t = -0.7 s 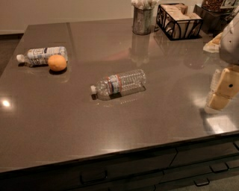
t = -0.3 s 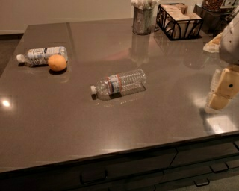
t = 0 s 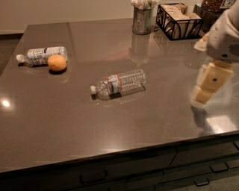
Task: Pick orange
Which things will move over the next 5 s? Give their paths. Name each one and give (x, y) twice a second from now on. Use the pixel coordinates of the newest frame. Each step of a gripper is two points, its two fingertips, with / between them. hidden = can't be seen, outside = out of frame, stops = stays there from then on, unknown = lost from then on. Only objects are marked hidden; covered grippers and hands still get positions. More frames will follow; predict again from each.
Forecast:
robot gripper: (195, 106)/(195, 47) (158, 89)/(166, 39) (127, 79)/(142, 35) (98, 75)/(119, 34) (89, 75)/(111, 35) (85, 75)/(108, 37) (76, 73)/(104, 41) (67, 72)/(100, 45) (59, 74)/(93, 50) (50, 76)/(86, 55) (43, 75)/(78, 55)

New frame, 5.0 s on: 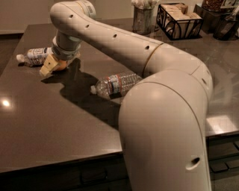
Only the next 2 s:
orange: (57, 63) (58, 64) (58, 62) (57, 56) (56, 46)
robot gripper: (43, 75)/(78, 55) (46, 73)/(70, 59) (48, 70)/(66, 58) (47, 64)/(65, 52) (44, 54)/(63, 42)

